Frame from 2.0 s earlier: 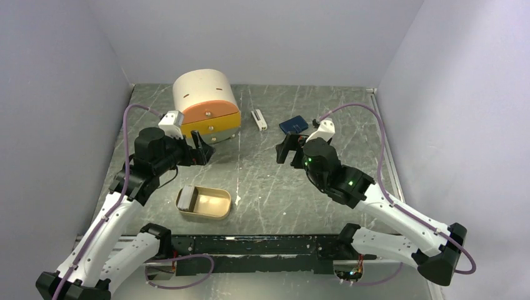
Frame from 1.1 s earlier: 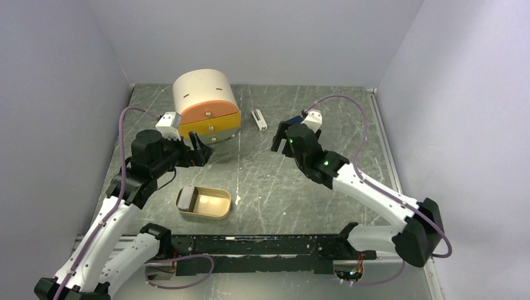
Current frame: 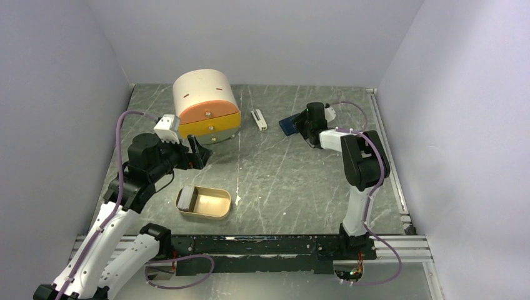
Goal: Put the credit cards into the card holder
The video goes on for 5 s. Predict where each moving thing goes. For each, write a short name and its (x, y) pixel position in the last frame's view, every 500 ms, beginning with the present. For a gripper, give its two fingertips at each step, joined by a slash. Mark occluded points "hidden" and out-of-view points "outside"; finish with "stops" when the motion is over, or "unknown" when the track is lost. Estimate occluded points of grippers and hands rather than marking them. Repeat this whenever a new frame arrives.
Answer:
blue card holder: (291, 124) (290, 123) (290, 123) (289, 126) (282, 138) (269, 150) (256, 154) (255, 157) (254, 154) (247, 149) (247, 148)
robot's left gripper: (189, 148)/(211, 150) (189, 148)/(211, 150) (190, 148)/(211, 150) (190, 148)/(211, 151) (199, 143)/(215, 153) (218, 135)/(226, 157) (247, 148)/(247, 167) (254, 155)/(253, 171) (250, 155)/(250, 157) (242, 148)/(243, 149) (241, 148)/(242, 148)
robot's right gripper: (293, 119)/(299, 128) (295, 121)/(301, 131) (295, 122)/(300, 130) (300, 128)/(300, 129) (294, 135)/(295, 136) (279, 151)/(279, 151) (267, 154)/(267, 154) (266, 156)/(266, 156) (266, 149)/(270, 155) (267, 146)/(276, 138) (244, 160)/(252, 146)

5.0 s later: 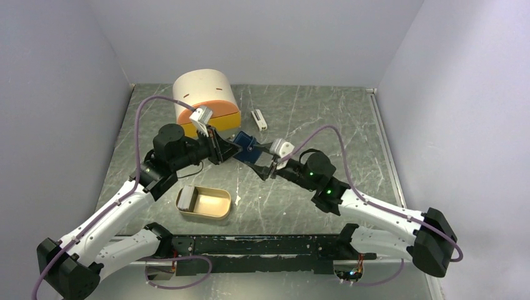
blue card holder: (247, 148) (245, 153) (245, 156) (246, 161) (246, 183) (246, 210) (246, 215) (246, 215) (246, 215) (260, 211) (266, 189)
robot's left gripper: (241, 147)/(241, 147) (241, 151)/(242, 152) (241, 152)/(241, 152) (241, 158)/(241, 159) (246, 165)/(250, 167) (241, 165)/(246, 166) (228, 158)/(236, 160) (210, 150)/(219, 152) (203, 151)/(212, 153) (208, 153)/(217, 155) (237, 167)/(244, 177)
robot's right gripper: (245, 160)/(253, 145) (245, 154)/(252, 143) (251, 147)/(251, 147) (263, 143)/(263, 143) (265, 159)/(265, 159) (263, 182)/(267, 180) (254, 198)/(262, 190) (249, 208)/(257, 199) (252, 215)/(255, 212) (258, 200)/(258, 200) (268, 178)/(268, 178)

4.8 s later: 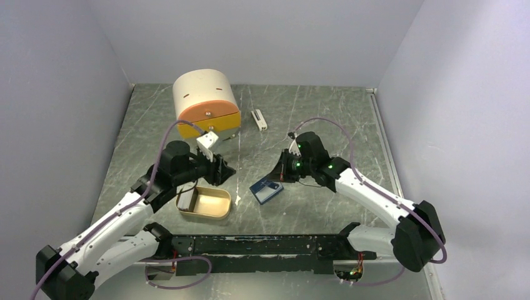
blue card holder: (266, 190) (266, 188) (265, 185) (264, 187) (263, 194) (258, 192) (255, 171) (264, 154) (265, 154) (264, 154) (244, 148)
robot's left gripper: (228, 164)/(236, 171) (249, 174)/(255, 188) (256, 172)/(261, 188) (257, 181)/(257, 181) (250, 184)/(250, 184) (246, 173)/(250, 180) (222, 150)/(233, 152) (238, 154)/(247, 153) (244, 154)/(247, 155) (246, 154)/(246, 154) (232, 145)/(232, 145)
robot's right gripper: (268, 178)/(268, 178) (267, 175)/(267, 175) (268, 169)/(268, 169) (268, 160)/(276, 160) (260, 183)/(265, 165) (255, 172)/(255, 172) (268, 152)/(268, 152) (284, 141)/(284, 141) (288, 142)/(288, 142) (284, 148)/(287, 153) (281, 151)/(294, 156)

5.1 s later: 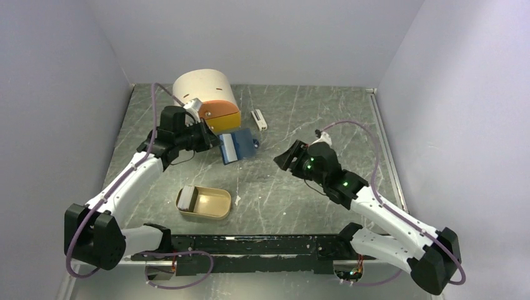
blue card holder: (237, 146) (203, 137) (203, 147) (202, 150) (202, 153) (202, 154) (203, 154) (207, 155) (217, 170) (238, 187) (242, 198)
tan oval tray: (204, 203) (204, 203) (204, 203) (204, 203) (204, 203) (204, 203) (214, 204) (242, 191) (270, 174) (290, 167) (292, 167)
grey stack of cards: (187, 198) (187, 198) (187, 198) (187, 198) (187, 198) (187, 198) (198, 197) (230, 180) (265, 160) (287, 152) (290, 152)
robot's left gripper: (222, 142)/(222, 142) (188, 136)/(188, 136) (187, 146)/(187, 146) (186, 148)/(186, 148) (186, 151)/(187, 151) (186, 151)/(187, 151) (188, 151)/(188, 151) (190, 152)/(190, 152) (202, 168)/(202, 168) (225, 181)/(225, 181) (228, 190)/(229, 189)
robot's right gripper: (275, 159)/(288, 164) (236, 179)/(246, 173) (212, 196)/(219, 185) (214, 194)/(219, 184) (216, 193)/(219, 187) (220, 192)/(221, 190) (232, 194)/(232, 194) (260, 191)/(261, 190) (290, 178)/(291, 178) (305, 177)/(308, 177) (294, 166)/(310, 169)

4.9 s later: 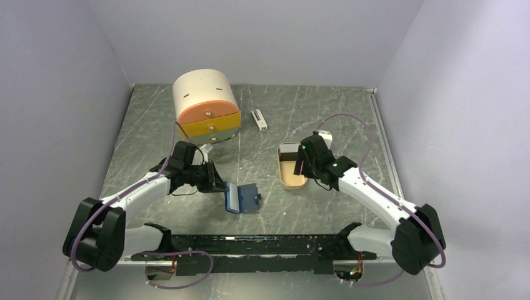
tan oval tray: (292, 167) (292, 167) (292, 167) (292, 167) (292, 167) (292, 167) (292, 167) (292, 165) (292, 163) (292, 160) (292, 154)
robot's right gripper: (297, 168)/(314, 171) (250, 180)/(263, 180) (231, 200)/(245, 198) (235, 199)/(247, 197) (249, 196)/(266, 194) (264, 173)/(280, 168) (283, 153)/(295, 141) (287, 157)/(293, 142) (290, 150)/(293, 141) (291, 147)/(292, 145) (292, 142)/(292, 142)

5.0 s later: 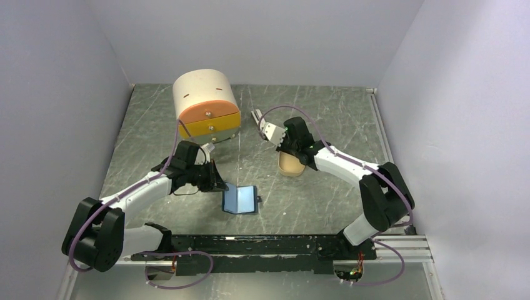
black credit card: hidden hidden (256, 172) (241, 192) (237, 199) (241, 195) (242, 195) (241, 197) (239, 198) stops
robot's left gripper: (228, 189)/(228, 189) (230, 189)/(231, 188) (222, 185)/(226, 183) (218, 188)/(221, 186) (224, 190)/(224, 190) (220, 196)/(220, 196) stops
robot's right gripper: (292, 142)/(292, 142) (284, 132)/(284, 132) (262, 165)/(262, 165) (240, 191)/(240, 191) (240, 197)/(240, 197) (247, 190)/(247, 190) (245, 194)/(245, 194) (244, 194)/(244, 194) (242, 195)/(243, 195) (239, 196)/(241, 196) (239, 195)/(246, 195)

